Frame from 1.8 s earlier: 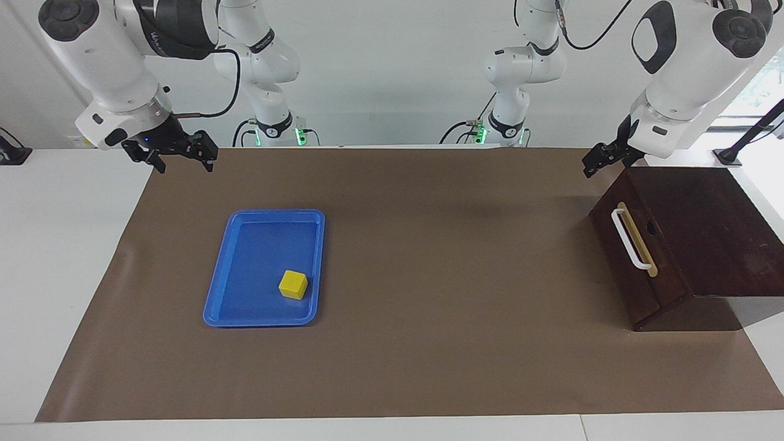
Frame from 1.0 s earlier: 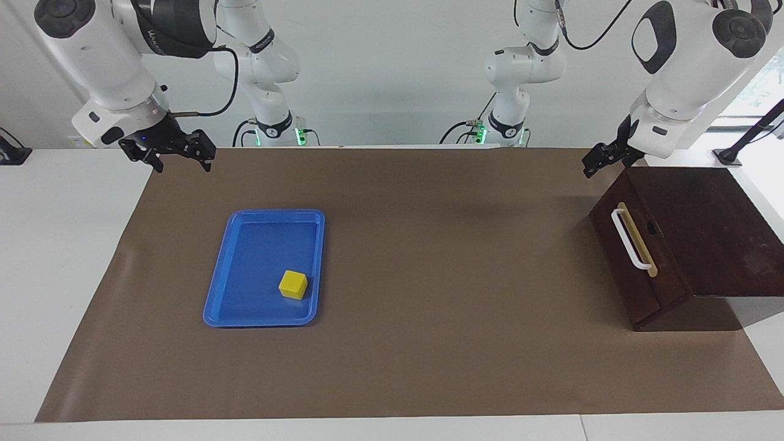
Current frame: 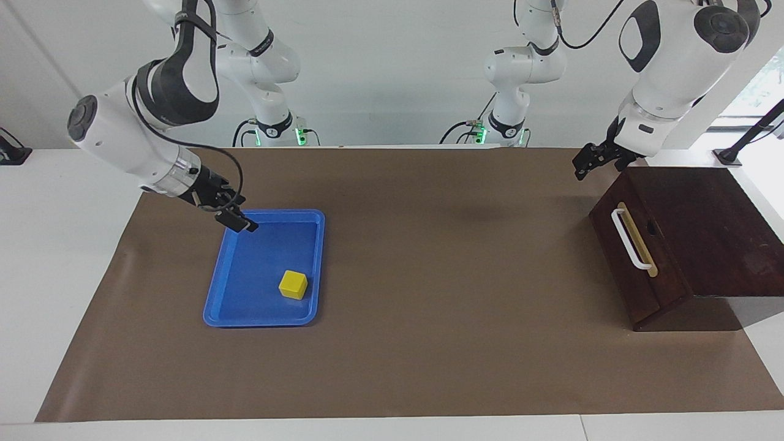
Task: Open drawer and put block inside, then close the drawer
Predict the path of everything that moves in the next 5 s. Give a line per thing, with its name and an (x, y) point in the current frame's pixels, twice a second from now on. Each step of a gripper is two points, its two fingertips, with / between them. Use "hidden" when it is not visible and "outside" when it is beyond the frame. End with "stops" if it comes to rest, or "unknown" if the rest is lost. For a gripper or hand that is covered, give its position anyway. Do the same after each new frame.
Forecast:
yellow block: (293, 284) (293, 284) (293, 284) (293, 284) (293, 284) (293, 284) (294, 283) (322, 270) (366, 250) (407, 233) (420, 227)
wooden drawer with white handle: (679, 246) (679, 246) (679, 246) (666, 246) (634, 245) (621, 245) stops
robot's left gripper: (581, 176)/(618, 168) (591, 215)/(631, 207) (602, 258)/(643, 253) (595, 261)/(635, 258) (536, 258)/(575, 255) (538, 250)/(577, 244) (539, 233)/(575, 220) (510, 232)/(532, 207) (504, 233)/(514, 203) (476, 228)/(479, 198) (443, 232)/(442, 202)
robot's right gripper: (243, 203)/(255, 227) (273, 230)/(270, 261) (283, 252)/(277, 283) (284, 263)/(276, 294) (292, 264)/(285, 295) (294, 266)/(286, 295) (295, 273)/(291, 291) (300, 271)/(296, 290) (364, 239)/(365, 259) (407, 221)/(410, 240) (416, 218)/(418, 236)

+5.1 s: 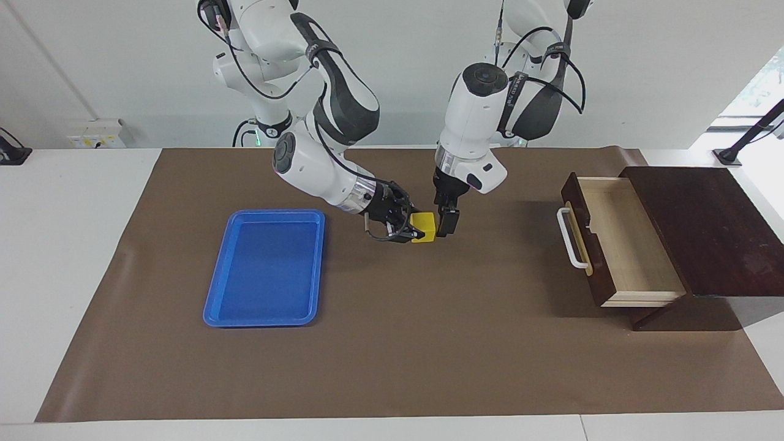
yellow block: (423, 227) (423, 227) (422, 228) (429, 225) (511, 220) (599, 225) (619, 228) (615, 233) (615, 234) hidden hidden
wooden drawer with white handle: (621, 245) (621, 245) (621, 245) (621, 245) (621, 245) (621, 245) (621, 245) (621, 245) (621, 245) (652, 246) (679, 246)
robot's left gripper: (443, 235)/(440, 206) (442, 251)/(434, 221) (431, 246)/(427, 228) (433, 245)/(429, 227) (518, 239)/(513, 219) (618, 243)/(612, 223) (629, 246)/(621, 228) (635, 240)/(619, 209) (559, 245)/(547, 214) (610, 251)/(598, 221) (647, 249)/(637, 219)
robot's right gripper: (420, 216)/(422, 235) (420, 216)/(423, 235) (419, 218)/(421, 237) (421, 217)/(423, 235) (415, 209)/(418, 242) (360, 213)/(368, 244) (261, 204)/(289, 219) (187, 187)/(229, 188) (158, 161)/(203, 158) (162, 170)/(206, 168) (155, 160)/(199, 159)

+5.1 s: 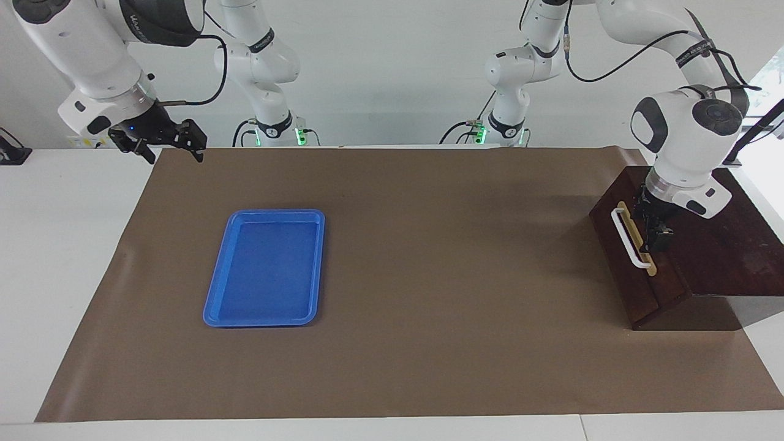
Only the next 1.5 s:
robot's left gripper: (646, 249)/(637, 219) (602, 219)/(622, 195) (568, 192)/(603, 180) (571, 181)/(607, 171)

